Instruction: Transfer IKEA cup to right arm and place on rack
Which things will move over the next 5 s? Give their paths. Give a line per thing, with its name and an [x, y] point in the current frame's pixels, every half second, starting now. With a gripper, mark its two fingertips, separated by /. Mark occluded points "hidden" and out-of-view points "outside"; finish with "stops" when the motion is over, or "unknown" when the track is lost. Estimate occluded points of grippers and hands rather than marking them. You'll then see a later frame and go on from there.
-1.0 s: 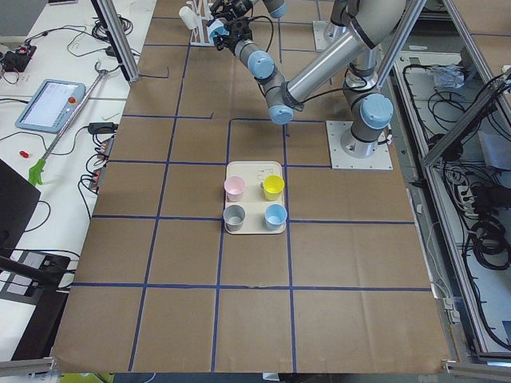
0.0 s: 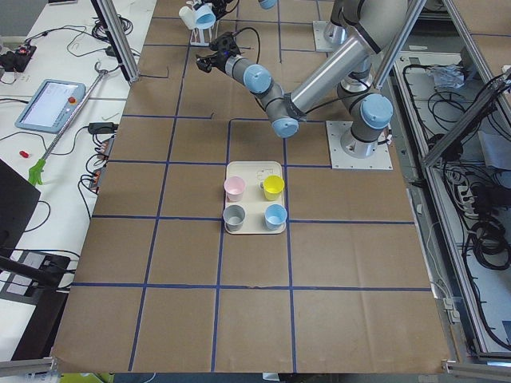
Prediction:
light blue cup: [204, 16] hidden hidden hidden hidden hidden hidden [192, 1] stops
robot's left gripper: [198, 57]/[216, 44] [180, 85]/[192, 68] [188, 83]/[196, 67] [217, 75]/[221, 59] [224, 75]/[226, 59] [223, 74]/[225, 57] [225, 70]/[227, 54] stops
robot's right gripper: [195, 10]/[203, 21] outside outside outside outside outside outside outside outside outside outside

